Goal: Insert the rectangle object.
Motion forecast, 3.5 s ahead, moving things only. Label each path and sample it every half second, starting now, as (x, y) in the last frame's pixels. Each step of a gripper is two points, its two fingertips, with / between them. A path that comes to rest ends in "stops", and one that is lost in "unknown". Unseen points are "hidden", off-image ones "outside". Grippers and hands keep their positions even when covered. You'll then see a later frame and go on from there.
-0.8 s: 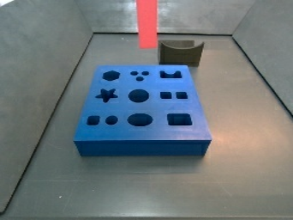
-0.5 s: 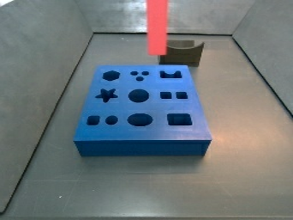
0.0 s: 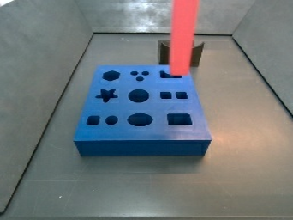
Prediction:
red rectangular peg: (185, 21) (187, 37) (184, 51) (181, 65) (177, 79) (187, 88) (181, 104) (178, 108)
robot gripper: outside (175, 5)/(207, 6) (176, 22)/(198, 28) (176, 38)/(190, 49) (176, 55)/(181, 71) (187, 65)/(190, 82) (181, 82)/(183, 98) (177, 87)/(179, 103)

